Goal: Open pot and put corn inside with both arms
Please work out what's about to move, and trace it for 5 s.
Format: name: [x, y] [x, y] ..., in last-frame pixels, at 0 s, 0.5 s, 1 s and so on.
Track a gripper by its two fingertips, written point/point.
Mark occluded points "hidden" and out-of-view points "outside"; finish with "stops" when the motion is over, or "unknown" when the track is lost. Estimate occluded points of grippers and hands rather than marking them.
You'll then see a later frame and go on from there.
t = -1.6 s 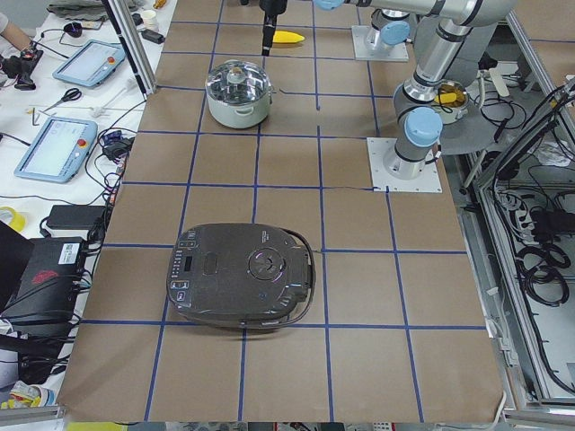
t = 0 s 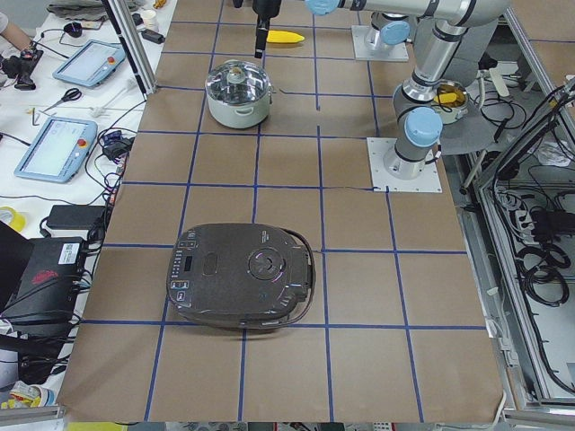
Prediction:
glass pot lid: [238, 82] [238, 82] [238, 82] [238, 82] [238, 82] [238, 82] [238, 81] [238, 79] [236, 83] [229, 97] [224, 112]
robot's left gripper: [258, 60]/[259, 42] [242, 70]/[243, 52] [232, 69]/[233, 53] [231, 74]/[231, 58] [230, 81]/[231, 65] [234, 84]/[234, 72] [236, 84]/[236, 74] [237, 82]/[237, 73] [235, 76]/[235, 67] [227, 85]/[226, 76] [222, 115]/[223, 105]

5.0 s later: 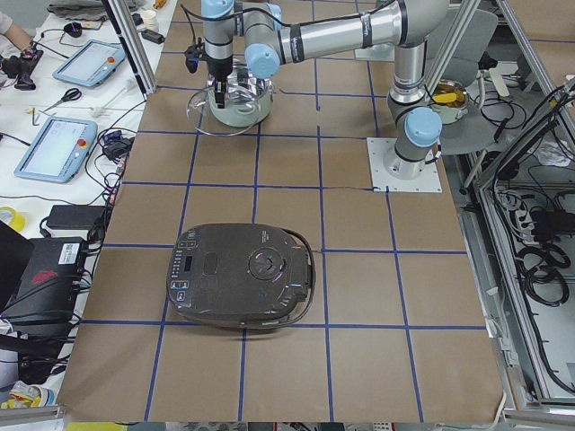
glass pot lid: [224, 110] [225, 134] [227, 159] [228, 165] [233, 170] [242, 179] [248, 185] stops
yellow corn cob: hidden hidden [284, 37] [284, 37] [284, 37] [284, 37] [284, 37] hidden hidden hidden [238, 24]
robot's left gripper: [222, 111]/[223, 101] [225, 144]/[227, 133] [225, 162]/[227, 151] [226, 164]/[228, 154] [232, 176]/[233, 165] [245, 185]/[246, 174] [245, 185]/[246, 173] [243, 168]/[244, 150] [250, 121]/[251, 102] [262, 70]/[263, 52] [268, 56]/[268, 37]
robot's right gripper: outside outside outside [250, 5]/outside [257, 25]/[259, 14] [271, 41]/[271, 29] [277, 48]/[277, 37] [281, 49]/[281, 40] [280, 46]/[280, 41] [266, 32]/[266, 28] [241, 28]/[241, 24]

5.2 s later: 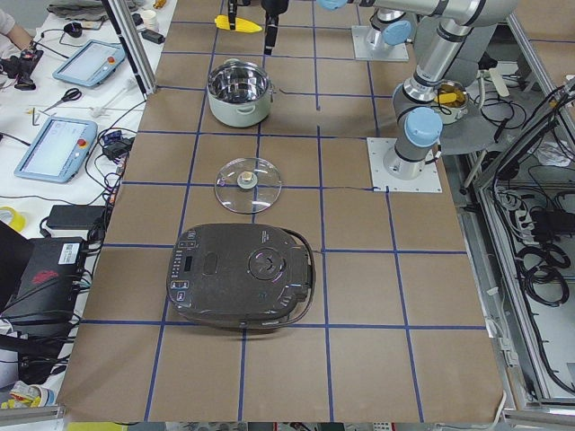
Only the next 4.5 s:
yellow corn cob: [238, 24] [237, 47] [236, 69] [236, 82] [237, 91] [237, 96] stops
robot's left gripper: [267, 56]/[267, 38] [264, 68]/[264, 50] [265, 75]/[264, 56] [266, 76]/[265, 58] [265, 76]/[264, 57] [264, 76]/[263, 57] [264, 74]/[262, 55] [269, 63]/[266, 45] stops
robot's right gripper: [233, 34]/[234, 30] [230, 56]/[231, 54] [230, 79]/[231, 78] [232, 86]/[234, 82] [236, 55]/[240, 46] [248, 12]/[251, 0] outside stops

